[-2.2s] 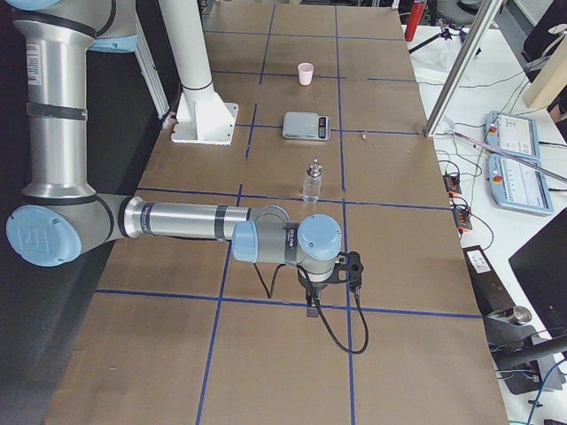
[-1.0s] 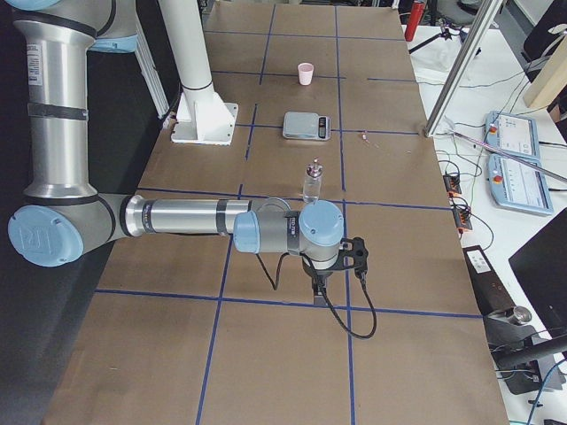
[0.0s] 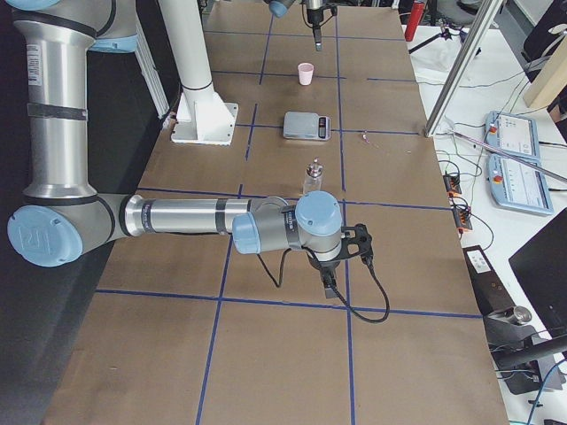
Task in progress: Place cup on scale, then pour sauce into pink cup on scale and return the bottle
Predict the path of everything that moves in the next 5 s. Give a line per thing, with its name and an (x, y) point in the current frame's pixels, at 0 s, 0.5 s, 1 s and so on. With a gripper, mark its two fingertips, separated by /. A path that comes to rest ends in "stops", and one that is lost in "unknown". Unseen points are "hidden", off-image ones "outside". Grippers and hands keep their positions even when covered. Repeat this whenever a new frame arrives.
pink cup: (306, 73) (306, 73) (306, 73) (306, 73) (305, 71) (310, 74) (311, 94) (306, 105) (302, 113) stops
robot's left gripper: (317, 46)/(318, 52) (305, 58)/(307, 65) (302, 62)/(303, 70) (302, 66)/(303, 71) (303, 67)/(303, 67) (308, 67)/(308, 67) (307, 89)/(307, 89) (302, 103)/(302, 103) (298, 108)/(298, 108) (296, 106)/(299, 109) (292, 93)/(299, 101)
robot's right gripper: (324, 258)/(330, 290) (324, 257)/(330, 288) (324, 254)/(329, 286) (324, 254)/(329, 285) (323, 253)/(329, 285) (322, 252)/(328, 284) (322, 251)/(328, 283) (323, 250)/(328, 281) (324, 248)/(329, 280) (323, 247)/(329, 279) (320, 235)/(324, 267)

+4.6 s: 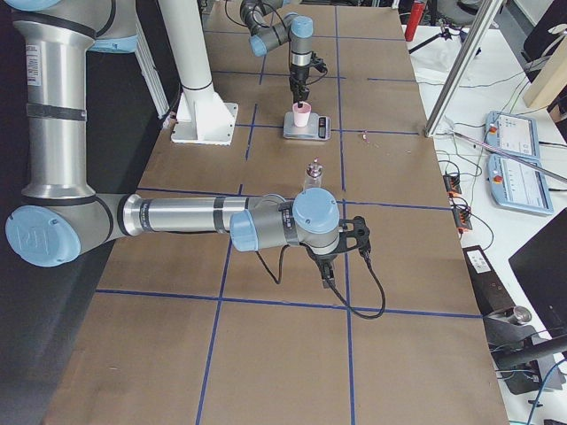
robot's left gripper: (296, 105)/(299, 108) (292, 91)/(300, 100) (303, 80)/(311, 87) (316, 64)/(323, 70) (325, 48)/(330, 54) (334, 26)/(333, 34) (338, 8)/(333, 18) stops
robot's right gripper: (323, 246)/(329, 278) (319, 232)/(322, 264) (298, 176)/(296, 205) (286, 145)/(279, 167) (282, 151)/(275, 171) (285, 164)/(280, 182) (298, 167)/(293, 184) (304, 172)/(300, 188) (305, 176)/(301, 191) (307, 178)/(304, 193) (311, 180)/(308, 195)

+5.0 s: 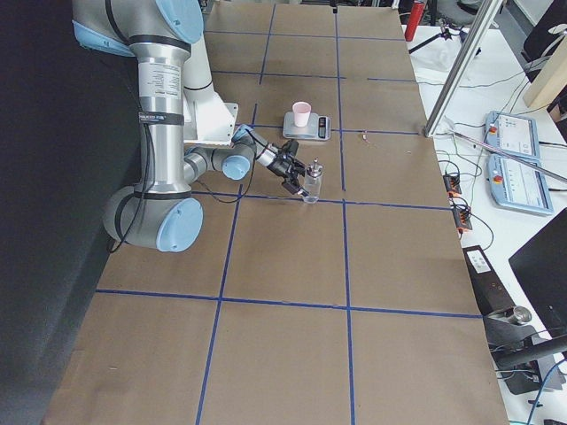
clear glass sauce bottle with metal spout: (312, 182) (313, 181) (315, 178) (316, 157) (318, 137) (316, 128) (314, 123) (313, 124) (313, 124) (315, 121) (317, 119)
robot's left gripper: (340, 5)/(335, 15) (340, 5)/(335, 15) (340, 5)/(335, 15) (340, 4)/(335, 14) (339, 4)/(334, 14) outside/(331, 3) outside stops
robot's right gripper: (311, 180)/(308, 195) (314, 181)/(311, 195) (318, 176)/(316, 186) (317, 156)/(319, 164) (317, 138)/(323, 144) (314, 127)/(321, 129) (313, 126)/(320, 124) (310, 127)/(317, 120) (311, 128)/(319, 117) (315, 128)/(322, 116) (318, 127)/(325, 113)

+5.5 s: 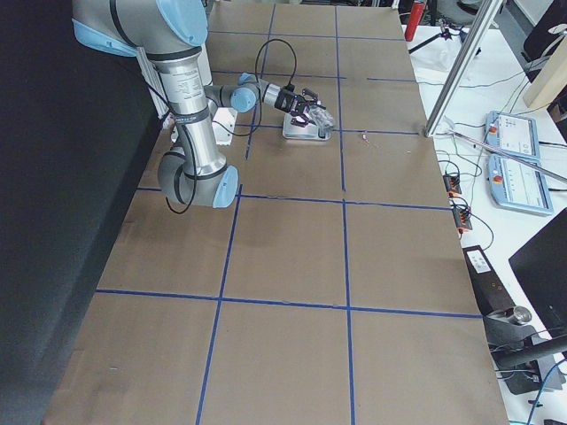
clear glass sauce bottle with metal spout: (319, 116) (317, 122) (314, 123) (311, 124) (310, 133) (310, 146) (310, 158) (308, 169) (306, 179) stops
robot's right gripper: (319, 124)/(326, 110) (317, 126)/(323, 114) (312, 129)/(318, 119) (310, 128)/(316, 123) (308, 133)/(315, 134) (311, 140)/(316, 147) (311, 155)/(314, 166) (309, 165)/(311, 177) (307, 176)/(308, 188) stops

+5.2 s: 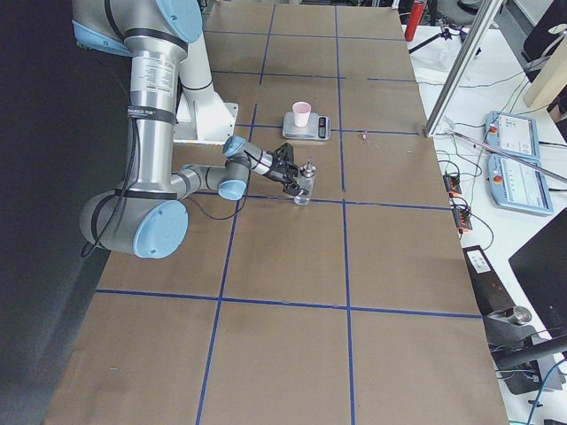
robot's right gripper: (306, 181)/(307, 193) (304, 178)/(306, 195) (294, 185)/(296, 203) (282, 178)/(284, 195) (266, 168)/(266, 185) (267, 152)/(265, 169) (285, 140)/(287, 156) (305, 159)/(312, 178) (320, 206)/(332, 231) (320, 245)/(332, 273) (311, 266)/(317, 297)

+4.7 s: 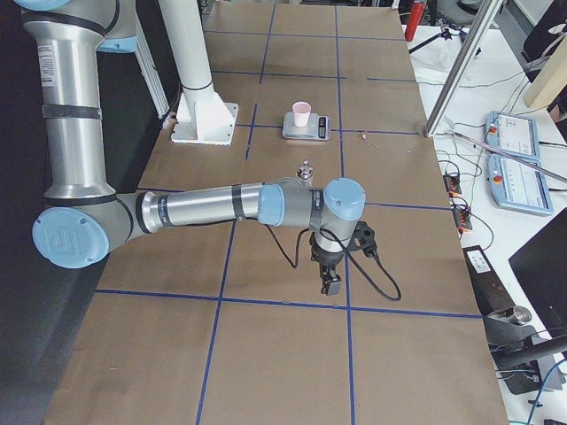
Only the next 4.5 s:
robot's right gripper: (315, 260)/(325, 289) (312, 265)/(316, 296) stops

